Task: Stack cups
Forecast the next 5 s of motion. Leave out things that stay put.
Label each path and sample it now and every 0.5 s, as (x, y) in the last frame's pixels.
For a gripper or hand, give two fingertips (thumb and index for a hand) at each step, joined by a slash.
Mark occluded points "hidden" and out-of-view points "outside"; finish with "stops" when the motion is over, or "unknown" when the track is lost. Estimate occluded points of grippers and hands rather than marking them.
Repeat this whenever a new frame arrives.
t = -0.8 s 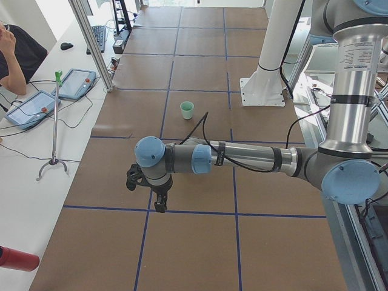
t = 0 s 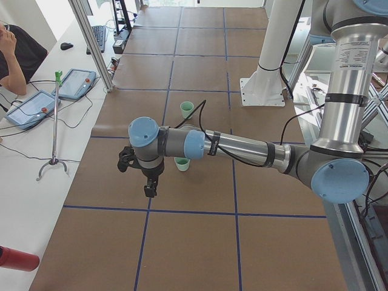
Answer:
light green cup: (182, 161) (182, 161) (182, 161) (182, 161) (182, 161) (182, 158) (183, 152) (184, 146) (185, 125) (187, 101) (187, 89)
black robot gripper: (150, 197)/(152, 190) (154, 183)/(156, 176) (159, 171)/(161, 164) (167, 173)/(168, 165) (175, 175)/(176, 166) (178, 171)/(179, 162) (178, 163)/(180, 156) (179, 156)/(180, 149) (182, 133)/(183, 126) (186, 107)/(186, 101) (187, 95)/(187, 89)
human hand: (2, 32)/(2, 25) (2, 32)/(3, 25) (2, 32)/(3, 26) (2, 33)/(3, 27) (2, 34)/(3, 29) (8, 35)/(10, 30) (17, 36)/(21, 33) (26, 37)/(33, 35) (34, 43)/(40, 42) (41, 48)/(46, 50) (44, 54)/(48, 57)

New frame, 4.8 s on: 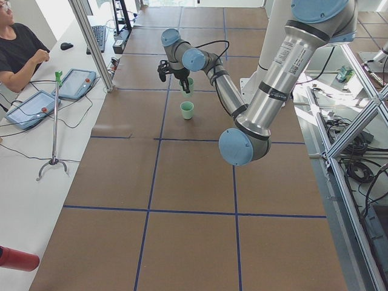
light green cup: (187, 87) (186, 92) (185, 97) (186, 100) (187, 103) (187, 107) stops
black robot gripper: (188, 93)/(187, 87) (186, 98)/(186, 92) (185, 103)/(185, 97) (186, 105)/(186, 99) (183, 106)/(183, 100) (175, 106)/(176, 100) (158, 138)/(160, 132) (139, 179)/(142, 173) (143, 196)/(146, 189) (151, 210)/(153, 203) (155, 218)/(158, 211)
human hand: (45, 52)/(49, 55) (43, 57)/(47, 61) (42, 62)/(46, 65) (57, 52)/(63, 52) (65, 47)/(72, 45) (65, 47)/(72, 45) (65, 47)/(72, 45) (65, 47)/(72, 45) (70, 43)/(76, 41) (76, 39)/(81, 36) (79, 36)/(84, 33)

